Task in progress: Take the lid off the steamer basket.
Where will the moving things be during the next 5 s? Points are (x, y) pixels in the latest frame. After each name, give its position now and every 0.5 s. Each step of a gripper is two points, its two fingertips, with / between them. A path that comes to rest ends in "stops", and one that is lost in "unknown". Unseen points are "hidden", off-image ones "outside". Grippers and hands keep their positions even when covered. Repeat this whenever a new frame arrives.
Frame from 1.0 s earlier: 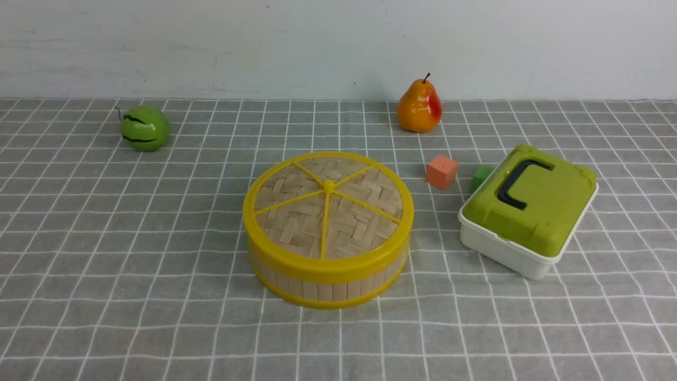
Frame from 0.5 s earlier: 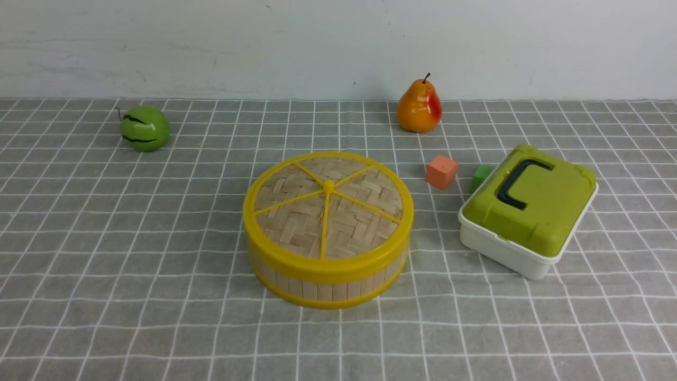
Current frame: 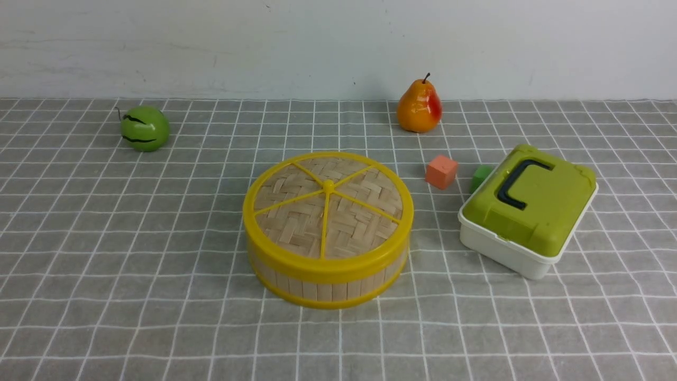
yellow-rimmed woven bamboo lid: (328, 212) (328, 212) (328, 212) (328, 212) (328, 212) (328, 212) (328, 212) (328, 212) (328, 212) (328, 212) (284, 125)
robot's left gripper: outside outside outside outside outside (180, 86)/(180, 86) (353, 121)/(353, 121) (298, 144)/(329, 152) (304, 170)/(335, 181) (314, 178)/(339, 191) (324, 181)/(333, 185)

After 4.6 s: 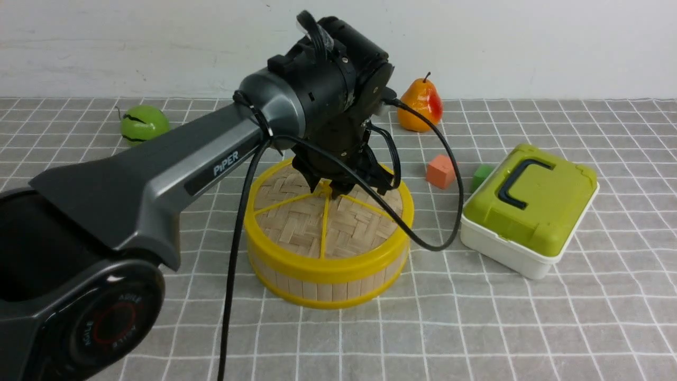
yellow-rimmed woven bamboo lid: (328, 212) (273, 103) (212, 90) (142, 219) (144, 232) stops
robot's left gripper: (316, 182)/(337, 192) (324, 152)/(333, 155) (116, 14)/(129, 15) (132, 196)/(141, 196) (118, 182)/(149, 179) outside outside outside outside stops

